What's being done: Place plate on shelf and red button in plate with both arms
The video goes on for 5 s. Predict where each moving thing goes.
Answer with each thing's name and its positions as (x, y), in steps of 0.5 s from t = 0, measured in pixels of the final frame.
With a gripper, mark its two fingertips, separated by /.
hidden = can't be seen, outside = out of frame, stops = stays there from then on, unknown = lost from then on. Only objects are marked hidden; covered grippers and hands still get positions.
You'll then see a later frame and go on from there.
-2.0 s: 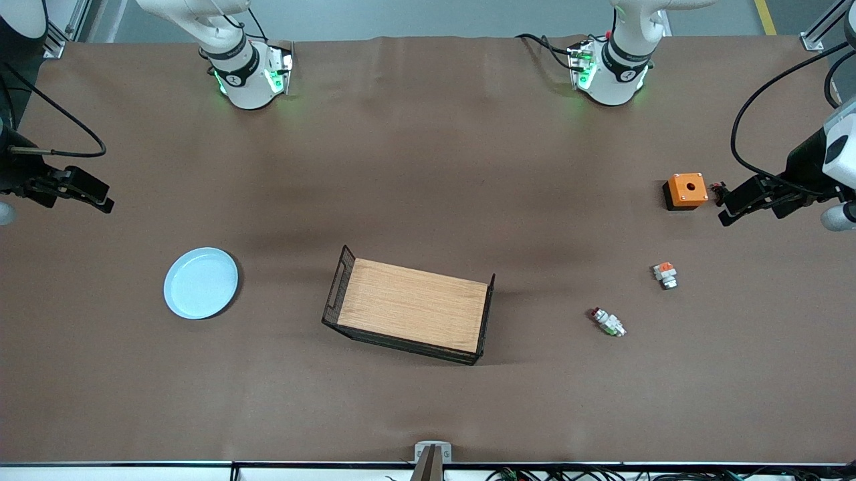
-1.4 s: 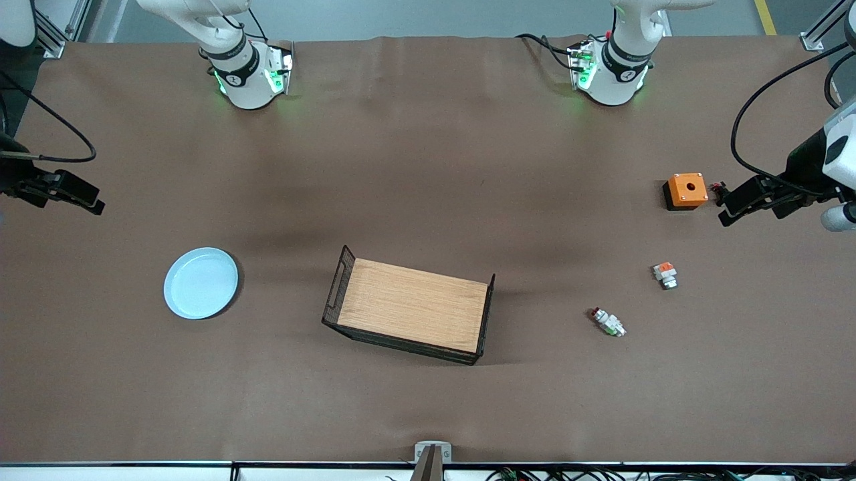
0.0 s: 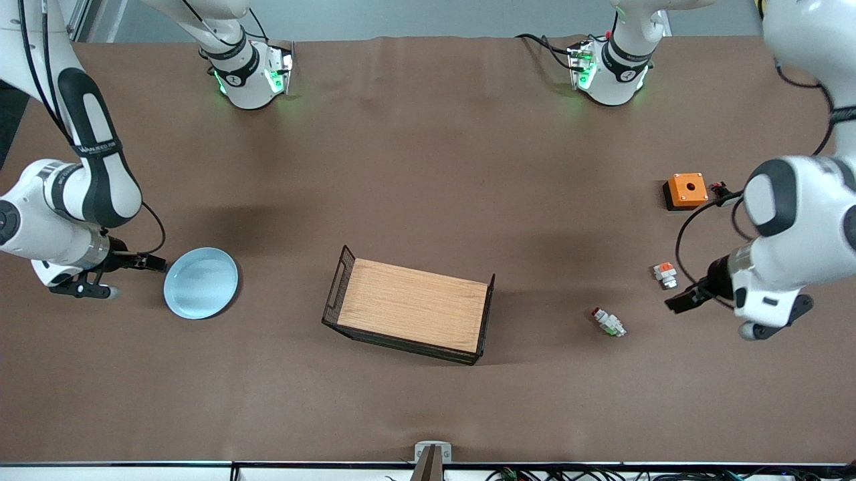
light blue plate: (201, 283) (201, 283) (201, 283) (201, 283) (201, 283) (204, 281) (207, 273) (209, 239) (253, 201) (304, 220) (354, 239)
red button with white-green body: (609, 322) (609, 322) (609, 322) (609, 322) (609, 322) (609, 322) (609, 322) (608, 322) (608, 324) (615, 313) (621, 303)
robot's left gripper: (670, 305)/(702, 284) (623, 341)/(646, 315) (615, 356)/(635, 329) (600, 348)/(621, 323) (599, 343)/(620, 320) (600, 345)/(623, 321) (599, 339)/(623, 316) (597, 333)/(613, 318) (603, 329)/(612, 321) (627, 320)/(638, 311) (622, 304)/(634, 294)
robot's right gripper: (128, 264)/(163, 268) (145, 269)/(177, 273) (156, 273)/(175, 275) (161, 273)/(176, 275) (165, 273)/(174, 274) (171, 274)/(172, 274) (169, 266)/(170, 266) (167, 231)/(168, 232) (213, 173)/(213, 173) (299, 151)/(299, 151) (362, 183)/(362, 184)

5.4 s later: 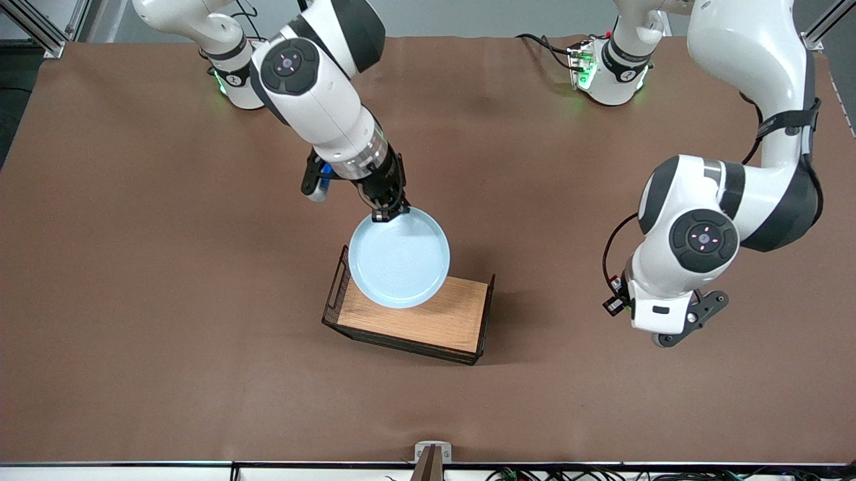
light blue plate: (399, 257) (405, 270) (411, 283) (416, 294) stops
red button with white-green body: (627, 294) (592, 294) (556, 294) (524, 295) (505, 299) (470, 295) (431, 288) (422, 285) (418, 286) (413, 280) (417, 278)
robot's left gripper: (619, 302)/(632, 291) (599, 295)/(611, 284) (539, 296)/(549, 284) (518, 302)/(527, 290) (500, 308)/(508, 296) (456, 303)/(464, 291) (421, 294)/(431, 284) (415, 291)/(425, 282) (410, 290)/(420, 282) (404, 285)/(416, 276) (402, 295)/(428, 275)
robot's right gripper: (405, 207)/(405, 208) (418, 231)/(418, 232) (424, 243)/(423, 243) (422, 251)/(421, 252) (419, 251)/(418, 264) (405, 229)/(405, 268) (297, 198)/(319, 238) (177, 184)/(213, 210) (102, 182)/(142, 196) (53, 190)/(102, 198) (14, 195)/(71, 202)

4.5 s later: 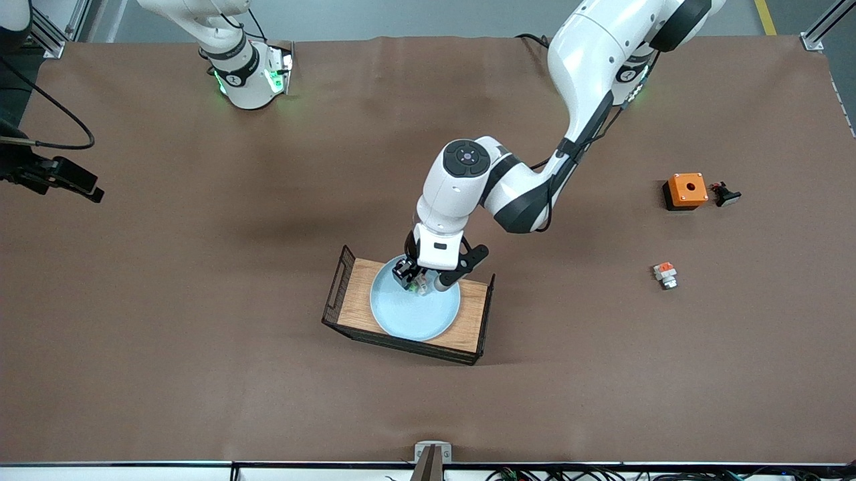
robot's left gripper: (404, 286)/(417, 276) (402, 296)/(429, 274) (402, 298)/(430, 275) (404, 285)/(435, 261) (425, 261)/(459, 235) (497, 242)/(533, 214) (611, 235)/(651, 206) (669, 217)/(717, 193) (693, 214)/(746, 199) (733, 208)/(786, 204) (728, 213)/(778, 209)
robot's right gripper: (51, 190)/(100, 197) (13, 195)/(70, 203) outside/(58, 205) outside/(54, 212) outside/(54, 212) (15, 198)/(70, 204) (35, 184)/(89, 190) stops

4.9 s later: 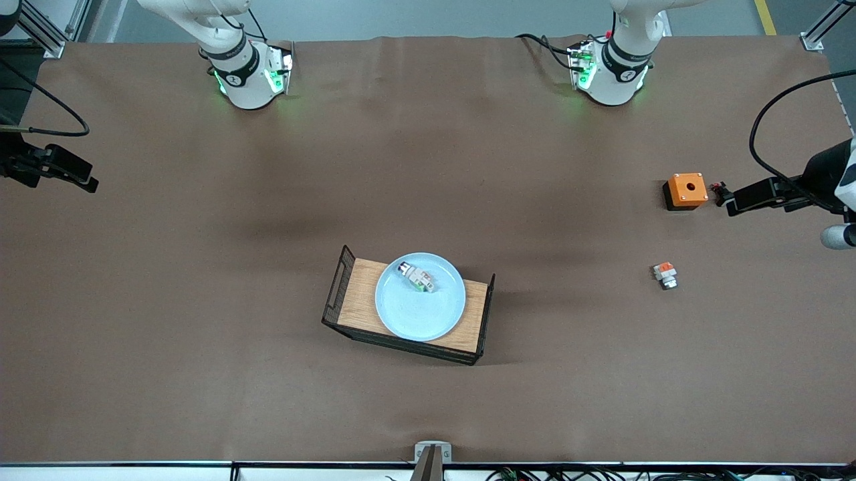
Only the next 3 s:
robot's left gripper: (730, 211)/(782, 207) (738, 212)/(789, 207) (764, 193)/(820, 188) (765, 163)/(819, 160) (771, 152)/(826, 150) (770, 156)/(825, 155) (757, 200)/(806, 189)

